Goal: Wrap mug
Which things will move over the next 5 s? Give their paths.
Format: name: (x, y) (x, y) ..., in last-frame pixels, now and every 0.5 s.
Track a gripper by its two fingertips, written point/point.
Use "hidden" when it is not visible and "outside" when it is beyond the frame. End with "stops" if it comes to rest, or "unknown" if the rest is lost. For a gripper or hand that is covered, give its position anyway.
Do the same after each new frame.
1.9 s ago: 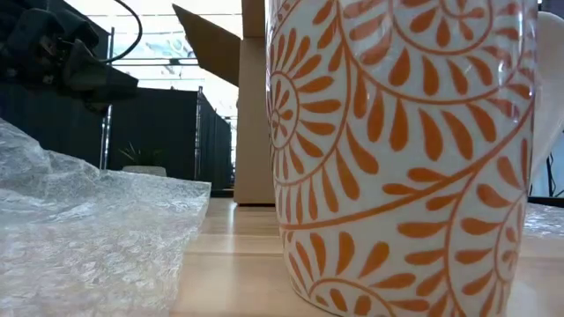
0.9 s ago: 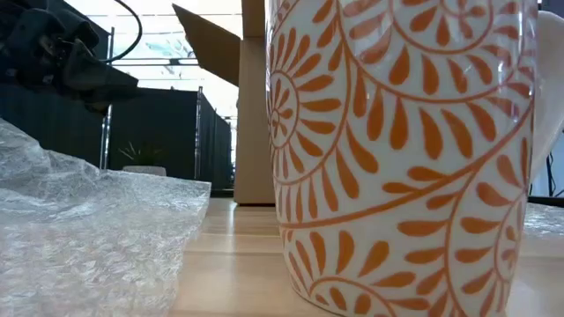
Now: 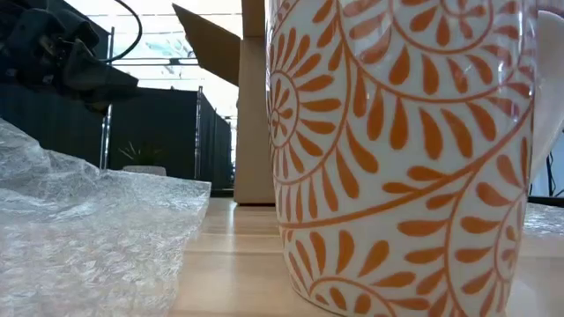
red and white patterned mug: hidden hidden hidden (549, 149) (546, 162) (544, 175) (546, 176) (547, 177) (546, 178) stops

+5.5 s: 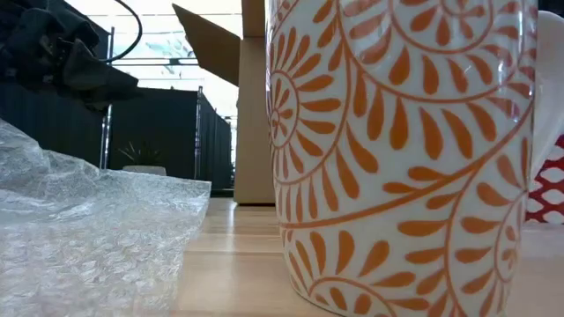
left gripper: (137, 82)/(141, 94) (140, 81)/(146, 91) (140, 79)/(144, 91) (142, 70)/(146, 86) (141, 67)/(146, 84) (140, 67)/(145, 83) (140, 68)/(145, 84) (140, 68)/(145, 84) (140, 70)/(145, 86) (139, 76)/(143, 92) (139, 78)/(142, 95)

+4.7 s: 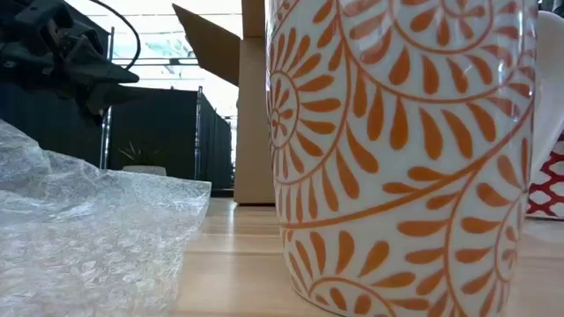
red and white patterned mug: (543, 176) (544, 177) hidden hidden (562, 158) (562, 169) (560, 176) stops

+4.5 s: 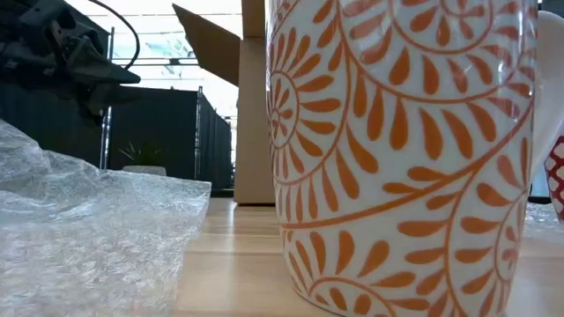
clear bubble wrap sheet: (542, 220) (542, 220) (542, 221) (542, 220) (543, 219) (544, 213) (547, 196) (547, 192) (546, 201) stops
left gripper: (140, 79)/(142, 96) (141, 79)/(143, 95) (141, 78)/(144, 94) (142, 78)/(144, 94) (143, 78)/(144, 94) (143, 78)/(144, 94) (139, 54)/(144, 72) (139, 25)/(147, 47) (147, 37)/(154, 57) outside outside

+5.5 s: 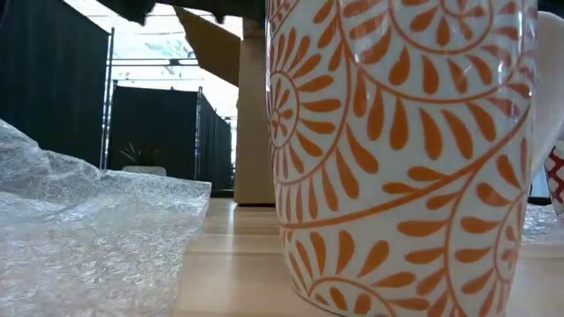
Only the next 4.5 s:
clear bubble wrap sheet: (546, 203) (546, 203) (546, 203) (546, 203) (546, 203) (546, 203) (546, 203) (547, 198) (547, 190) (546, 188)

